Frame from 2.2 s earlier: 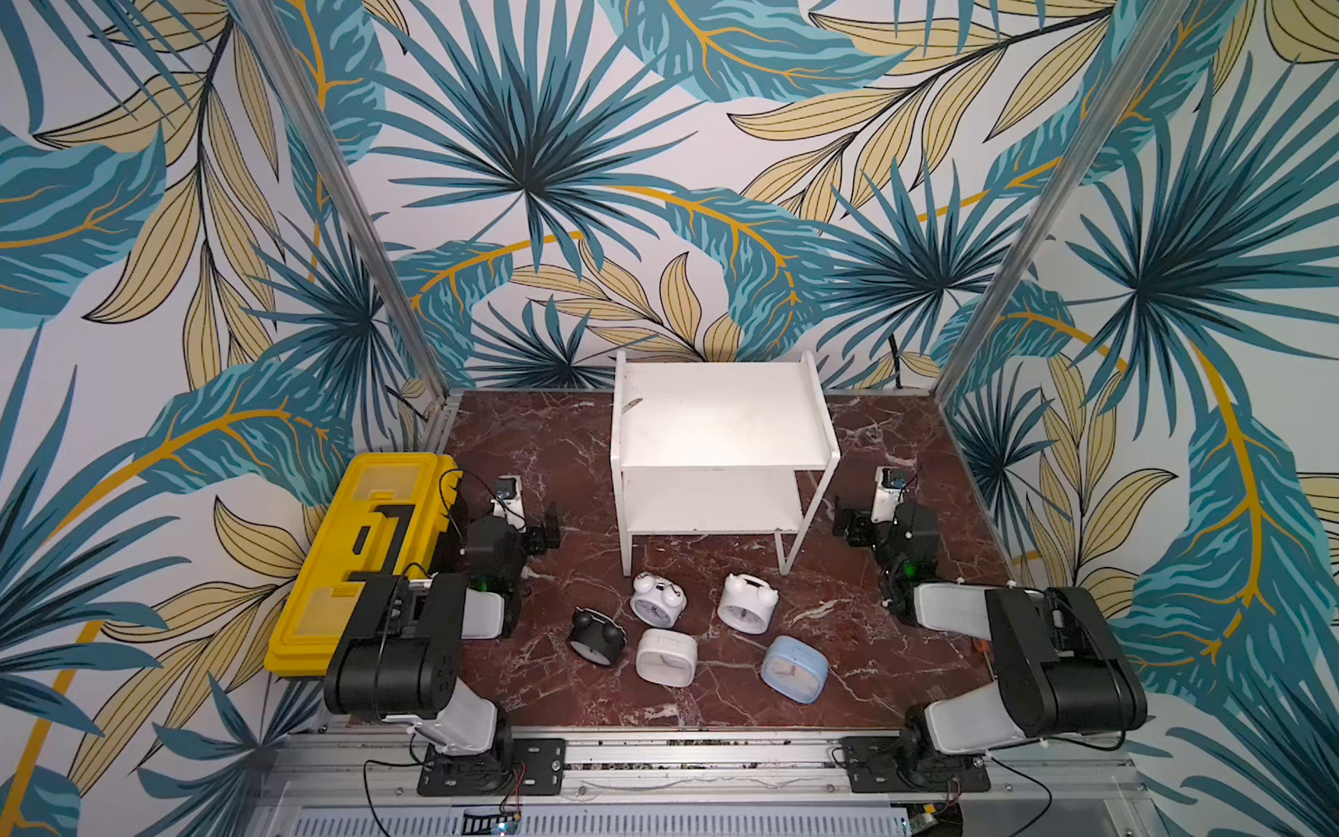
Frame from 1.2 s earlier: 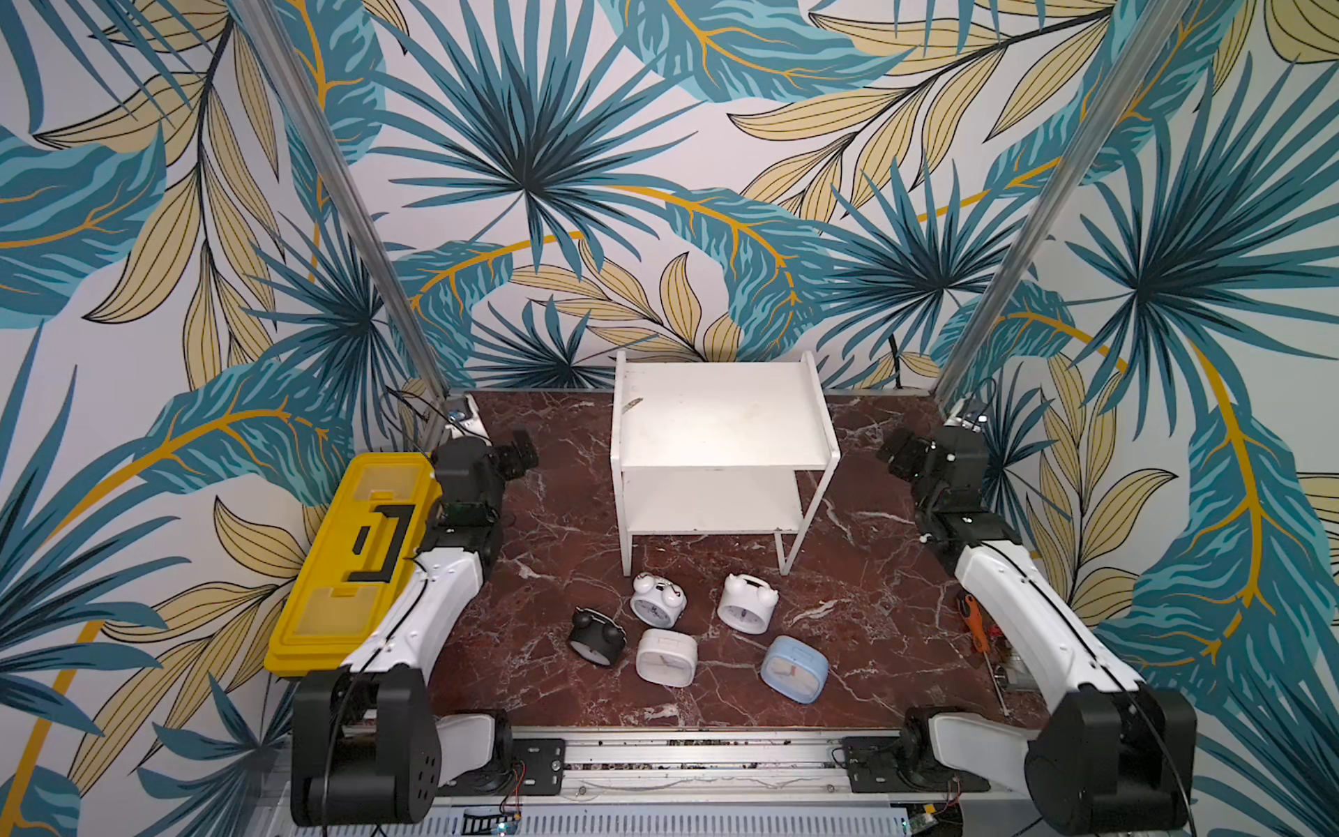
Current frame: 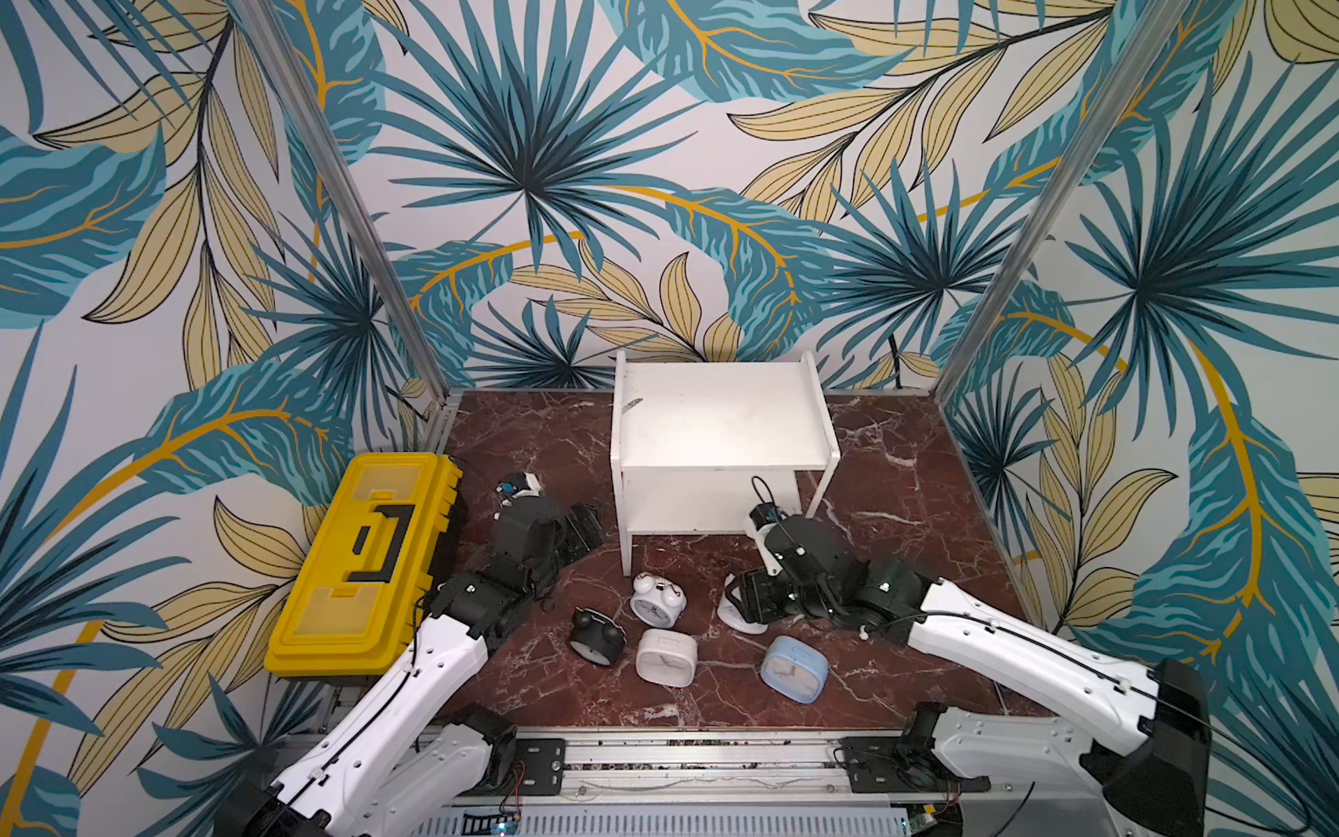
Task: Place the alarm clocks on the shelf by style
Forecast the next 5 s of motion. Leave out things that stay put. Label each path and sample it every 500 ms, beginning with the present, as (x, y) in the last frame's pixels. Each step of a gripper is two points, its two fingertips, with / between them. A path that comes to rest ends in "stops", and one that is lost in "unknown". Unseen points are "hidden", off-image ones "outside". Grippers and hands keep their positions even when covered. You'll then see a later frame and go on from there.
white twin-bell alarm clock: (657, 601) (657, 601) (657, 601) (659, 601) (680, 592) (705, 582) (725, 576) (748, 599) (747, 595) (742, 591) (734, 581)
white two-tier shelf: (722, 454) (722, 454) (722, 454) (722, 454) (729, 455) (739, 457) (752, 464) (749, 465) (736, 453) stops
left gripper: (594, 508)/(573, 502) (586, 517)/(565, 508) (586, 524)/(565, 516) (586, 527)/(565, 519) (622, 505)/(609, 498) (664, 489)/(657, 482) (689, 515)/(681, 509) (692, 515)/(672, 505) (657, 488)/(641, 479) (639, 486)/(617, 481) (638, 507)/(599, 492)
right gripper: (734, 609)/(730, 582) (669, 603)/(659, 578) (667, 607)/(657, 582) (666, 609)/(657, 585) (691, 589)/(692, 572) (722, 568)/(732, 557) (743, 561)/(754, 551) (764, 582)/(775, 572) (762, 580)/(772, 570) (756, 576)/(767, 565) (750, 565)/(761, 554)

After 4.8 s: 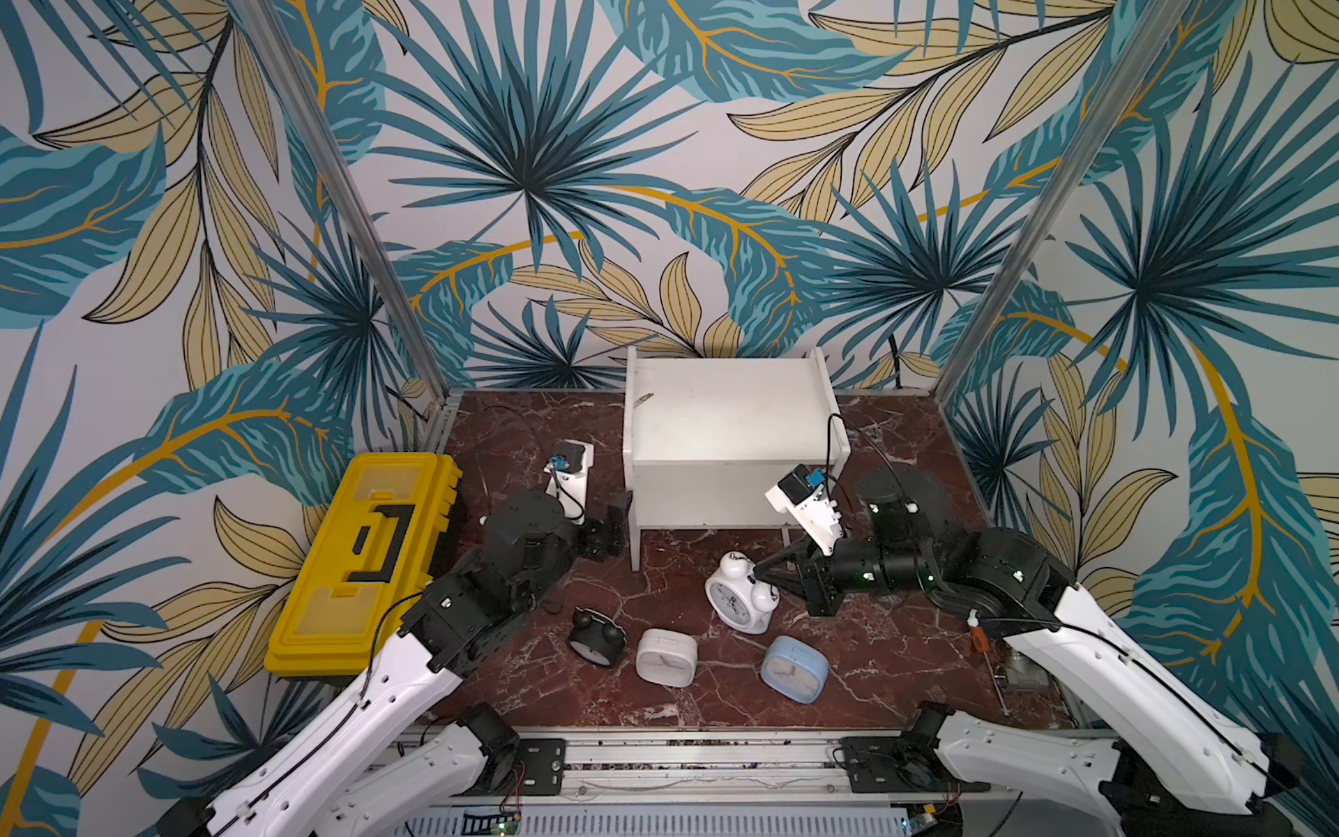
white twin-bell alarm clock: (739, 590) (729, 561) (728, 533) (719, 513) (716, 511) (721, 485) (721, 478) (715, 462) (712, 464) (716, 478) (713, 461)
left gripper: (630, 494)/(600, 492) (667, 529)/(626, 492) (723, 545)/(708, 488) (718, 530)/(702, 476) (718, 510)/(699, 477) (718, 476)/(697, 454) (719, 468)/(696, 449) (703, 480)/(686, 444) (697, 470)/(678, 448) (699, 479)/(684, 455) (689, 479)/(674, 454)
right gripper: (753, 573)/(764, 563) (749, 546)/(759, 535) (754, 513)/(765, 503) (749, 488)/(759, 479) (748, 481)/(756, 471) (745, 481)/(757, 469) (732, 478)/(753, 465) (726, 462)/(753, 448) (723, 464)/(750, 445) (735, 489)/(757, 463) (724, 480)/(750, 455)

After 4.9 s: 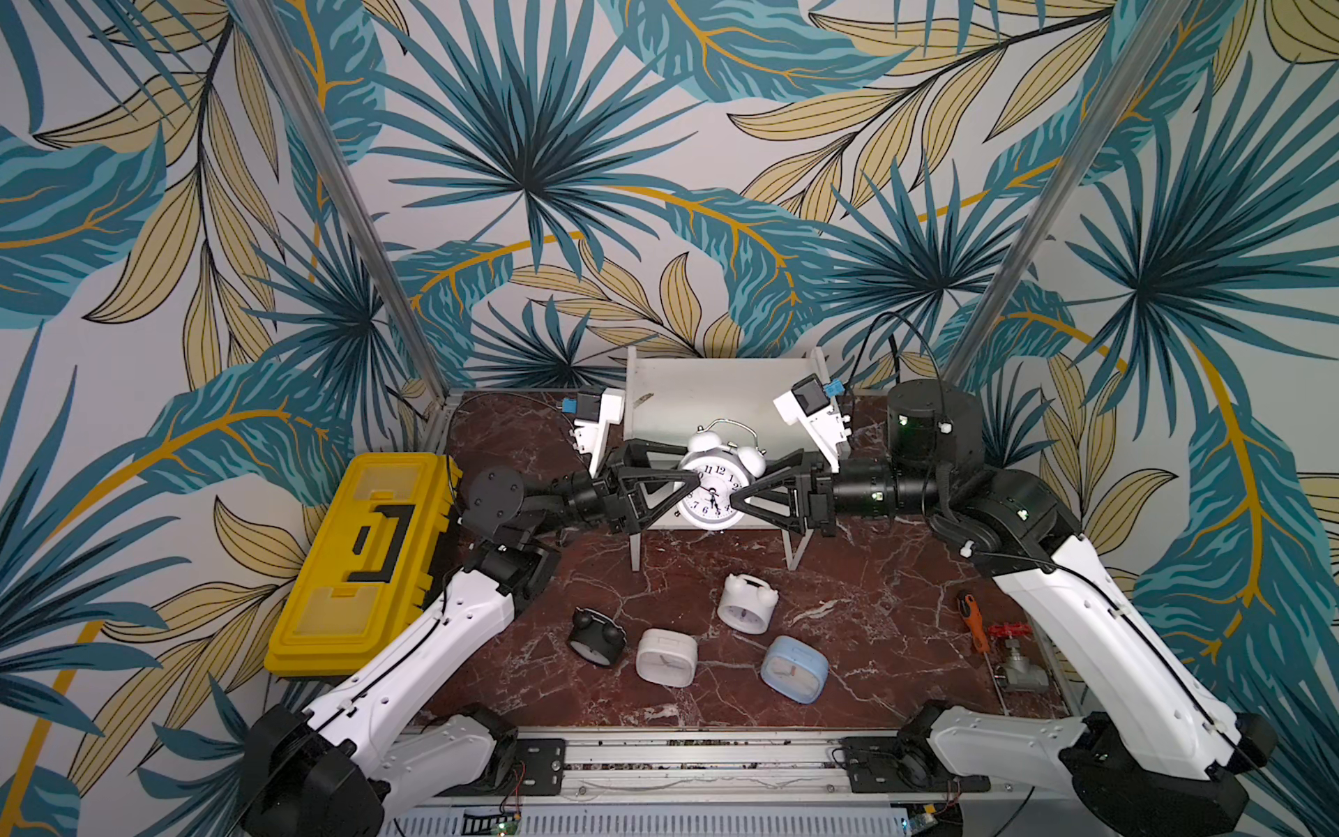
white twin-bell alarm clock: (718, 479) (699, 412) (678, 368) stops
left gripper: (699, 479)/(688, 452) (661, 479)/(633, 461) (637, 479)/(599, 468) (638, 478)/(602, 470) (641, 477)/(605, 471) (644, 477)/(606, 471) (646, 479)/(607, 472) (608, 479)/(582, 480) (568, 506)/(547, 495) stops
right gripper: (730, 498)/(757, 471) (708, 431)/(731, 412) (683, 385)/(705, 371) (668, 379)/(695, 365) (671, 383)/(698, 365) (683, 381)/(707, 362) (708, 402)/(732, 383) (712, 555)/(735, 537) (636, 612)/(654, 593) (602, 625)/(620, 608) (610, 621)/(628, 606)

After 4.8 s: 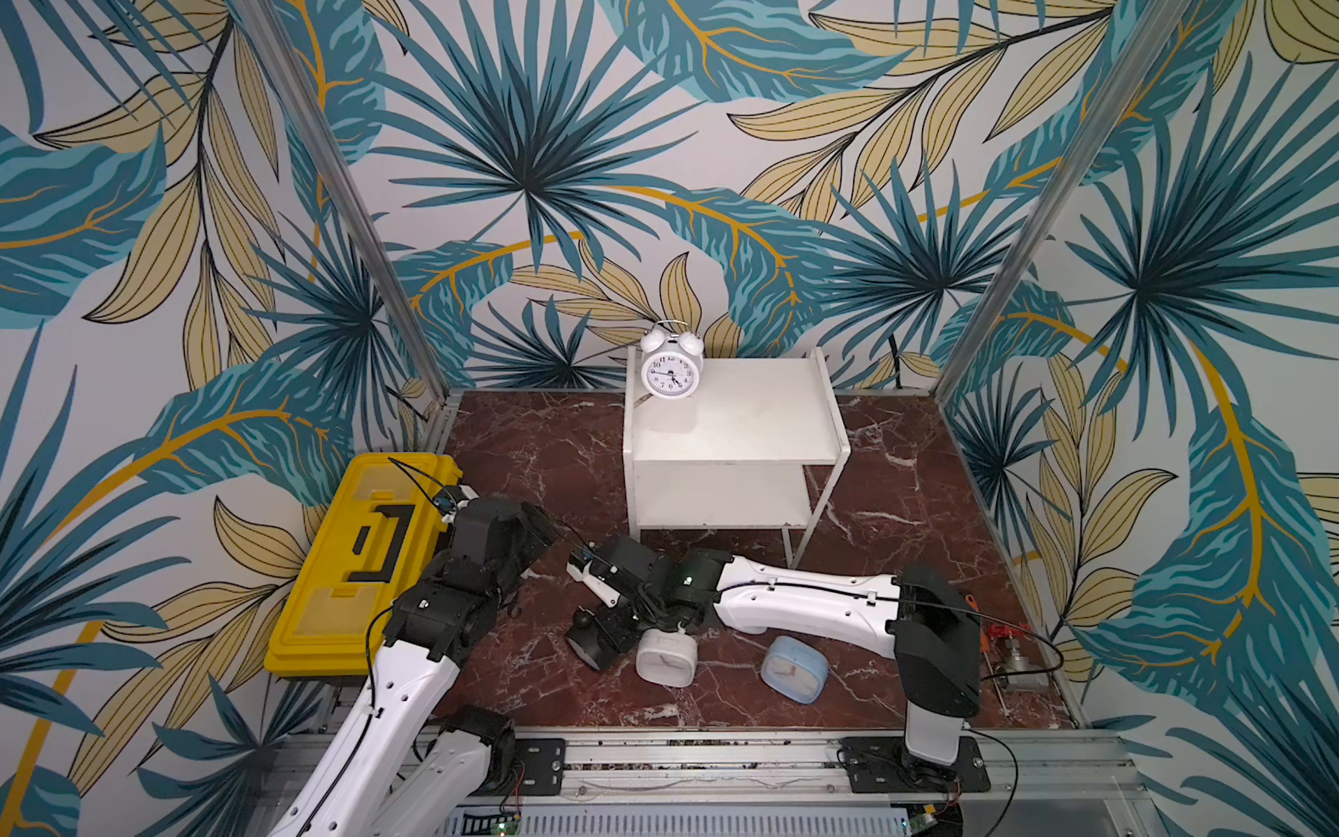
black twin-bell alarm clock: (596, 638) (640, 607) (685, 578) (719, 558) (718, 552) (719, 536) (718, 504) (716, 475) (716, 488) (717, 507) (716, 509)
left gripper: (552, 521)/(531, 504) (574, 484)/(552, 476) (629, 487)/(607, 471) (699, 529)/(682, 494) (705, 543)/(696, 514) (704, 534)/(690, 510) (700, 504)/(686, 489) (696, 479)/(683, 471) (699, 496)/(687, 486) (692, 504)/(686, 490) (690, 507)/(684, 490)
right gripper: (590, 632)/(609, 615) (650, 601)/(665, 587) (709, 570)/(720, 557) (752, 547)/(761, 534) (755, 537)/(764, 526) (757, 518)/(764, 501) (743, 500)/(756, 484) (730, 483)/(749, 470) (731, 493)/(751, 476) (732, 509)/(753, 486) (735, 517)/(753, 490)

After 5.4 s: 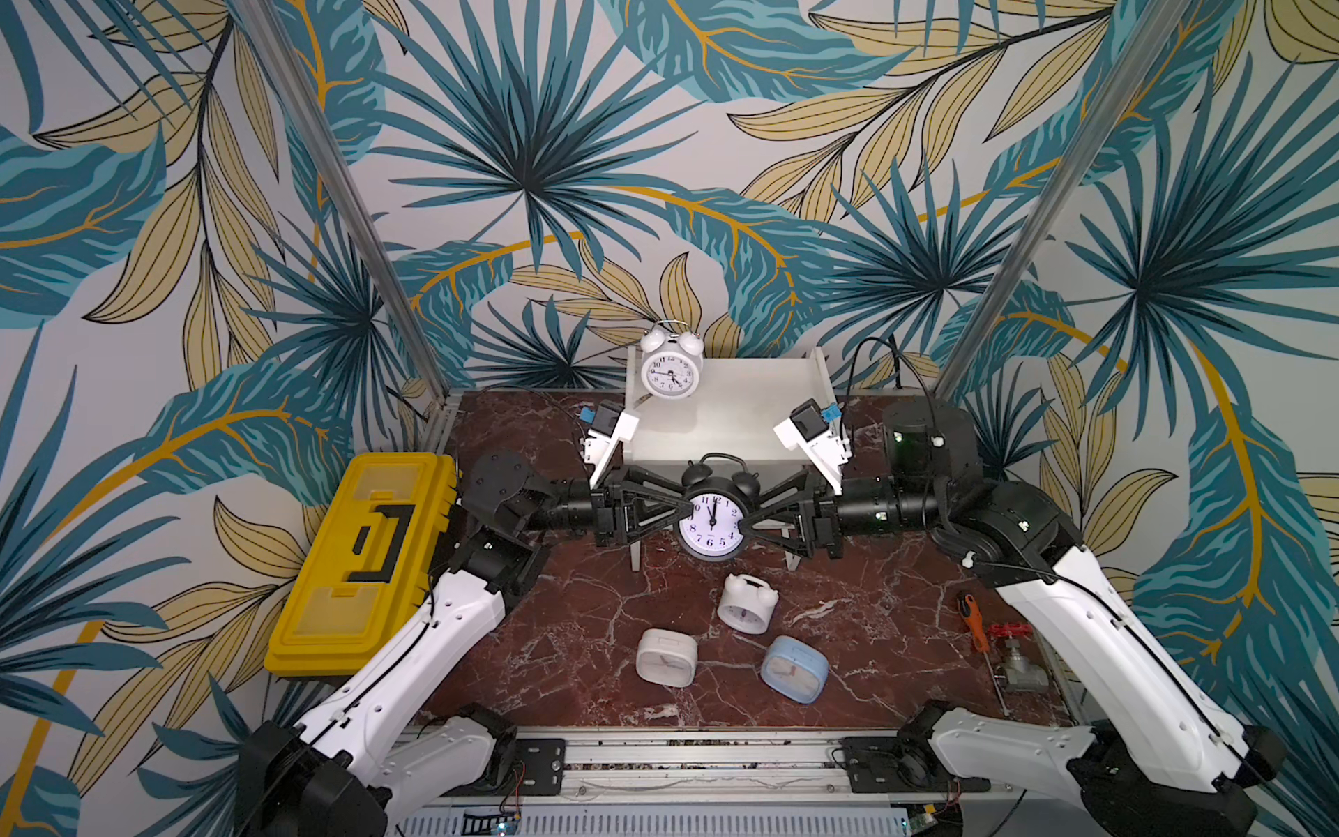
black twin-bell alarm clock: (716, 515) (717, 519) (761, 406) (764, 360) (759, 358) (756, 371) stops
left gripper: (690, 511)/(684, 492) (692, 516)/(686, 488) (683, 505)/(673, 470) (680, 498)/(668, 469) (680, 500)/(668, 473) (682, 498)/(669, 475) (682, 498)/(669, 475) (682, 498)/(669, 475) (682, 500)/(669, 477) (688, 515)/(673, 491) (706, 537)/(688, 511)
right gripper: (739, 525)/(755, 500) (737, 527)/(755, 504) (776, 424)/(798, 403) (770, 373)/(795, 358) (767, 370)/(792, 355) (763, 384)/(787, 367) (762, 389)/(788, 370) (775, 389)/(795, 371) (782, 397)/(801, 380) (799, 444)/(819, 427) (789, 529)/(801, 513)

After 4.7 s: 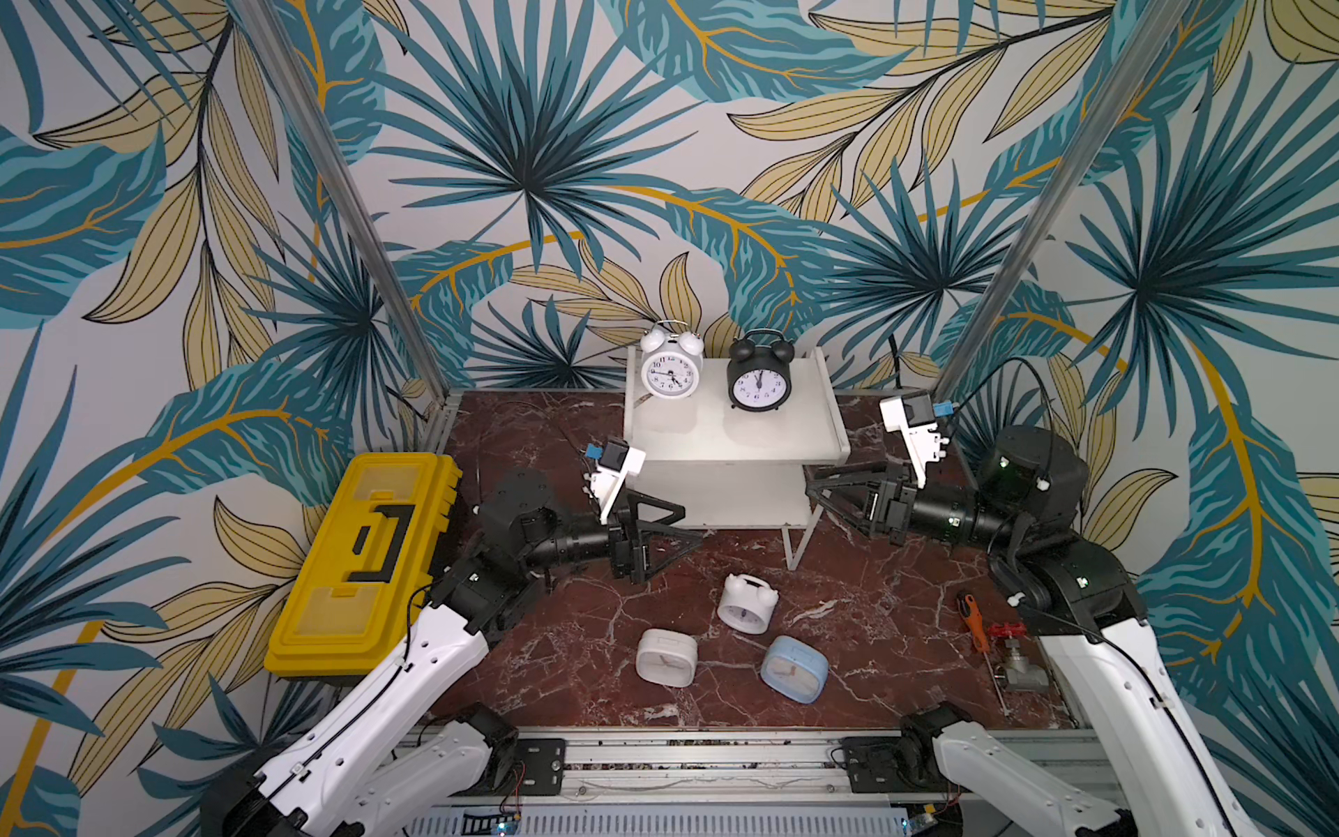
white twin-bell alarm clock: (747, 603) (747, 603) (747, 603) (747, 603) (747, 603) (740, 606) (739, 609) (740, 604) (742, 599) (737, 589) (731, 579)
left gripper: (701, 538)/(684, 511) (711, 536)/(691, 512) (713, 536)/(693, 513) (713, 536)/(691, 513) (713, 536)/(690, 513) (713, 536)/(689, 514) (713, 536)/(688, 515) (712, 537)/(687, 515) (710, 538)/(684, 515) (713, 561)/(699, 529) (715, 567)/(701, 537)
right gripper: (806, 490)/(816, 473) (774, 563)/(788, 548) (752, 597)/(768, 581) (753, 599)/(768, 580) (751, 598)/(762, 580) (747, 604)/(752, 583) (745, 605)/(744, 584) (751, 596)/(755, 579) (759, 585)/(768, 574) (761, 568)/(774, 557) (756, 554)/(769, 544)

